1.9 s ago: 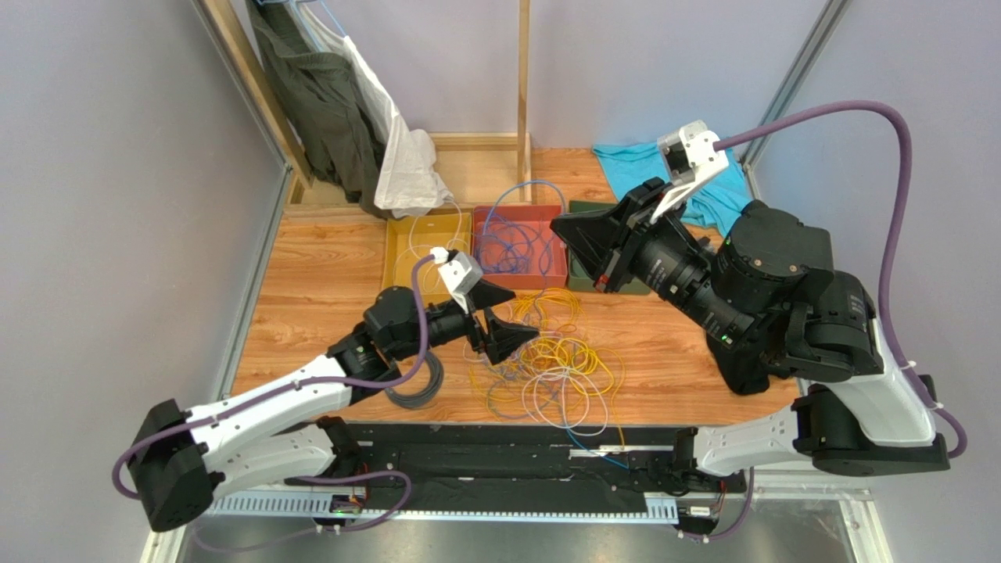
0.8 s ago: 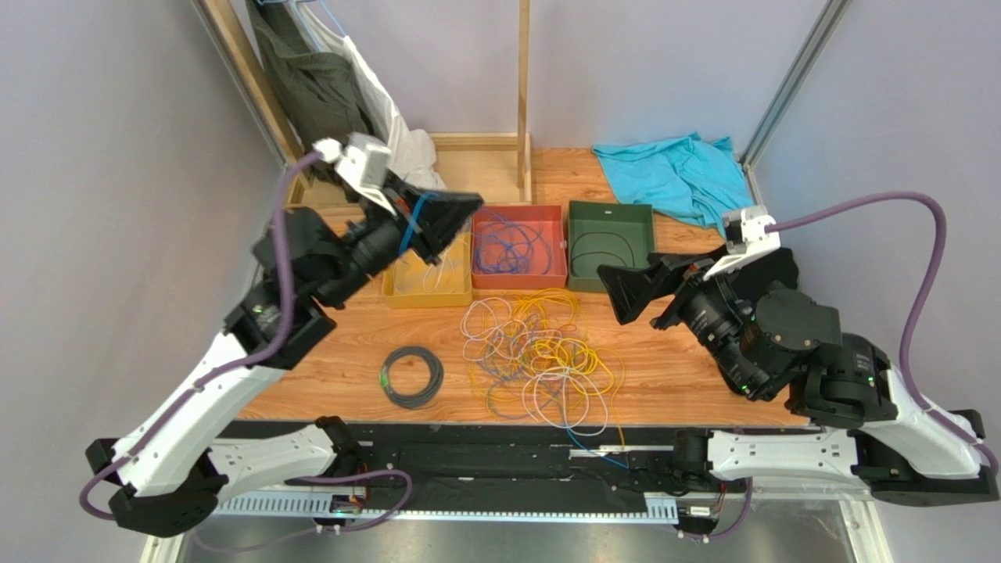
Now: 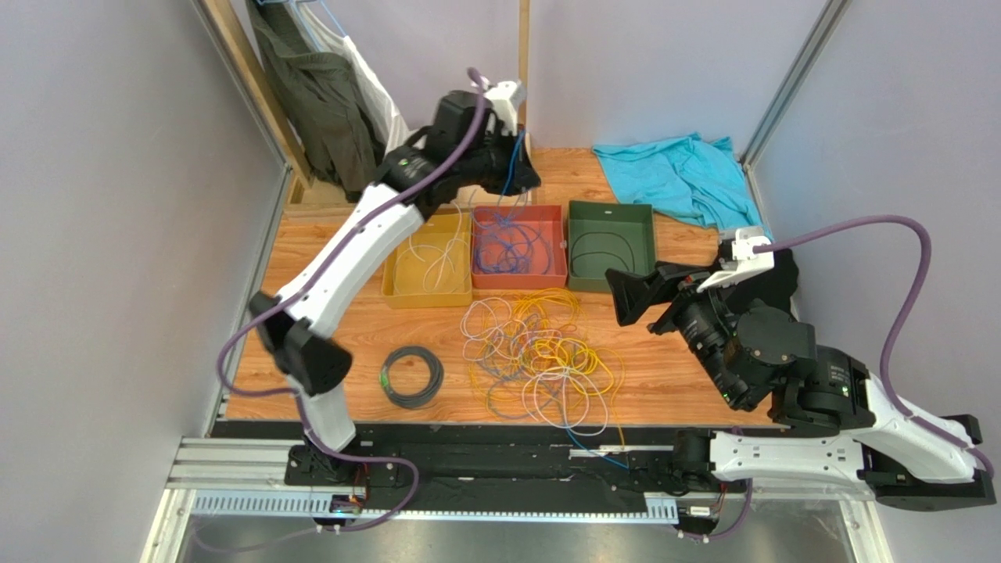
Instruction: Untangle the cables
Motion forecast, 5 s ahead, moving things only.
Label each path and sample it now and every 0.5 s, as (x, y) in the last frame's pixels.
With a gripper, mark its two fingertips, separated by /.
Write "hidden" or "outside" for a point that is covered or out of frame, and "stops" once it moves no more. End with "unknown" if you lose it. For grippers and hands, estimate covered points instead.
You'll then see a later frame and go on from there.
blue cable: (508, 206) (510, 236) (512, 244) stops
robot's left gripper: (540, 182)/(540, 182) (510, 216)/(510, 216) (484, 204)/(522, 216) (477, 210)/(516, 220) (512, 254)/(544, 261) (507, 251)/(538, 256) (499, 250)/(531, 254) (494, 252)/(525, 257) (501, 264)/(521, 266) (511, 256)/(511, 256) (521, 191)/(521, 191)
robot's right gripper: (607, 271)/(653, 264) (609, 270)/(658, 262) (590, 270)/(640, 261) (592, 265)/(639, 262) (587, 276)/(627, 277) stops

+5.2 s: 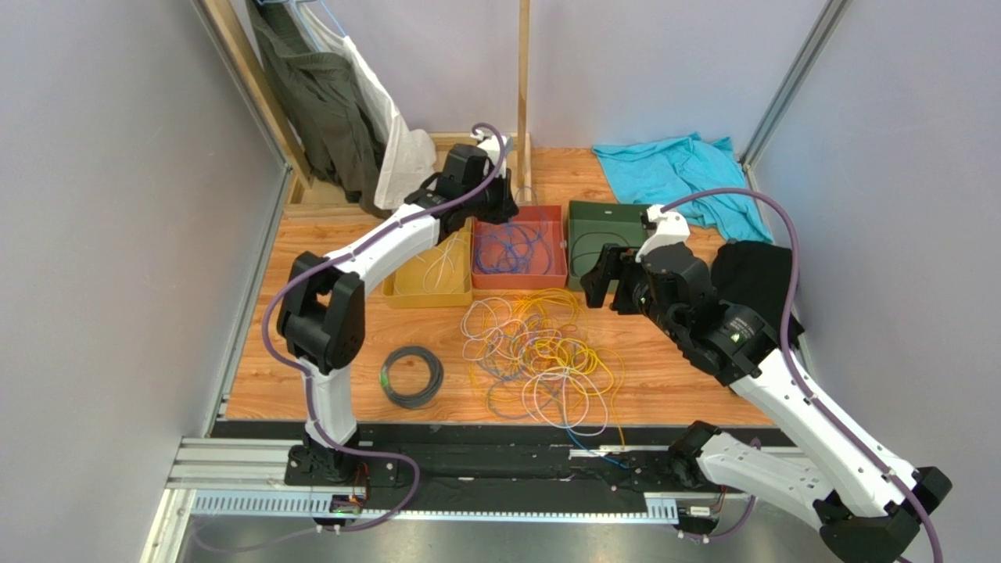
white cable: (565, 397) (565, 397) (565, 397) (565, 397) (565, 397) (565, 397) (565, 397) (565, 397) (565, 397) (565, 397) (541, 377)
robot's left gripper: (518, 210)/(518, 210) (487, 223)/(521, 231) (464, 267)/(502, 271) (461, 345)/(496, 353) (458, 361)/(489, 369) (453, 358)/(484, 366) (416, 333)/(450, 335) (415, 347)/(450, 345) (424, 355)/(457, 355) (423, 359)/(455, 358) (413, 338)/(447, 338)
robot's right gripper: (583, 279)/(621, 279) (582, 280)/(620, 280) (574, 311)/(606, 311) (572, 344)/(600, 344) (579, 360)/(606, 360) (590, 371)/(613, 371) (596, 365)/(616, 364) (570, 350)/(592, 348) (541, 391)/(560, 382) (544, 386)/(544, 386) (564, 247)/(564, 247)

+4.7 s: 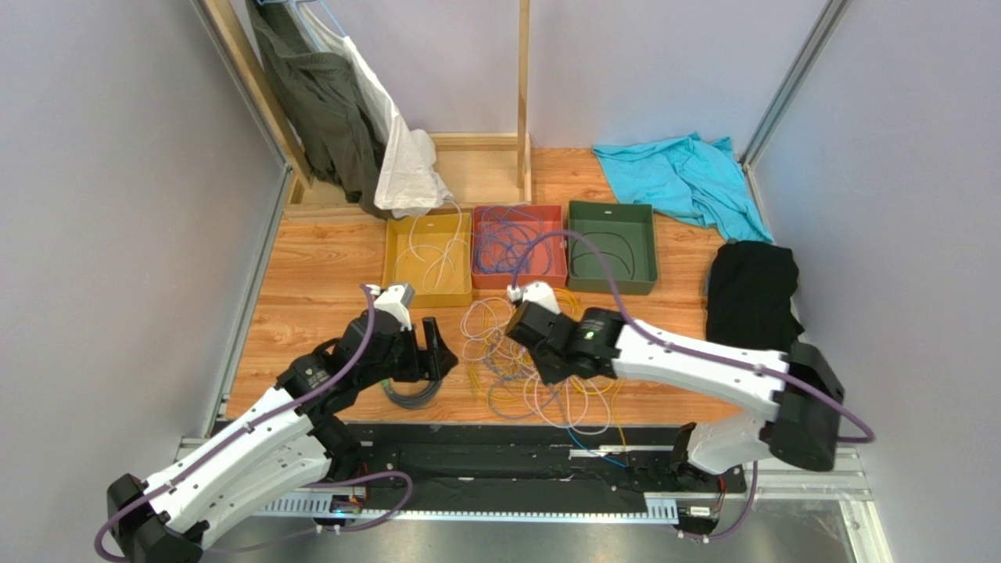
white cable: (565, 397) (529, 366) (530, 368) (532, 369) (532, 369) (532, 369) (532, 369) (537, 351) (544, 307) (536, 279) (511, 273)
robot's left gripper: (422, 358)/(455, 358) (408, 324)/(443, 324) (410, 321)/(445, 321) (427, 343)/(460, 346) (435, 345)/(466, 348) (434, 349)/(466, 353) (435, 351)/(466, 354) (428, 349)/(460, 352) (418, 337)/(450, 339) (456, 300)/(482, 324) (524, 315)/(545, 357)
robot's right gripper: (548, 368)/(548, 368) (580, 241)/(580, 241) (554, 308)/(554, 308) (522, 351)/(532, 346) (548, 369)/(576, 351) (562, 383)/(585, 365) (557, 382)/(568, 373) (530, 343)/(530, 343) (564, 279)/(564, 279) (557, 243)/(557, 243) (527, 243)/(527, 243)

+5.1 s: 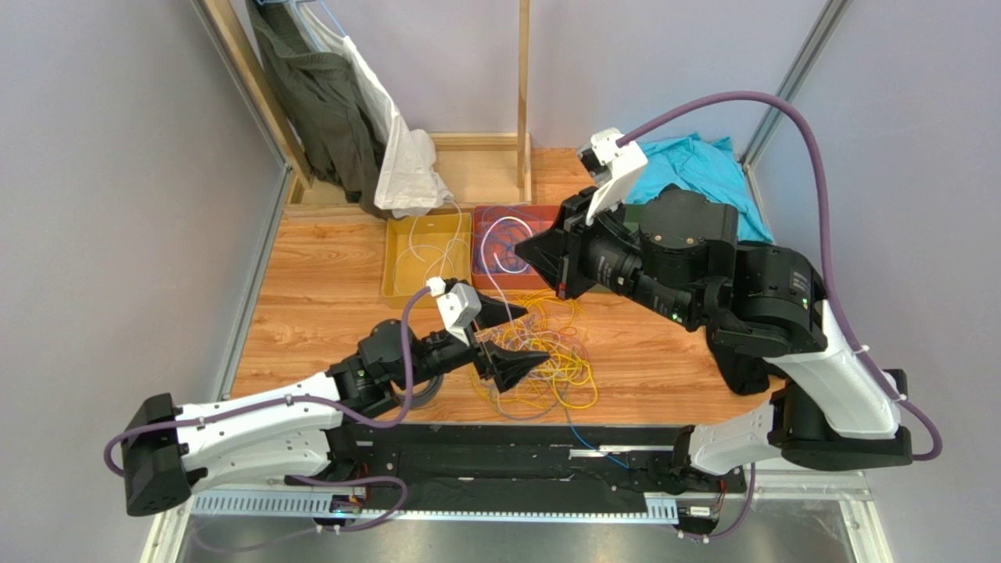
white cable: (507, 272) (499, 255) (442, 234) (424, 223) (430, 232) (432, 241) (433, 249) stops
robot's left gripper: (528, 312)/(549, 352) (508, 300)/(508, 300) (399, 150)/(399, 150) (433, 168)/(433, 168) (431, 162)/(431, 162) (437, 178)/(437, 178) (426, 226)/(426, 226) (416, 239)/(437, 239) (399, 242)/(422, 241) (421, 253)/(462, 257) (406, 314)/(447, 318)
robot's right gripper: (520, 244)/(520, 244) (508, 268)/(548, 247) (526, 302)/(567, 283) (541, 301)/(581, 284) (582, 285)/(624, 272) (583, 287)/(625, 273) (582, 285)/(624, 272) (575, 286)/(616, 272) (568, 289)/(607, 274) (569, 297)/(614, 284) (560, 298)/(604, 289)

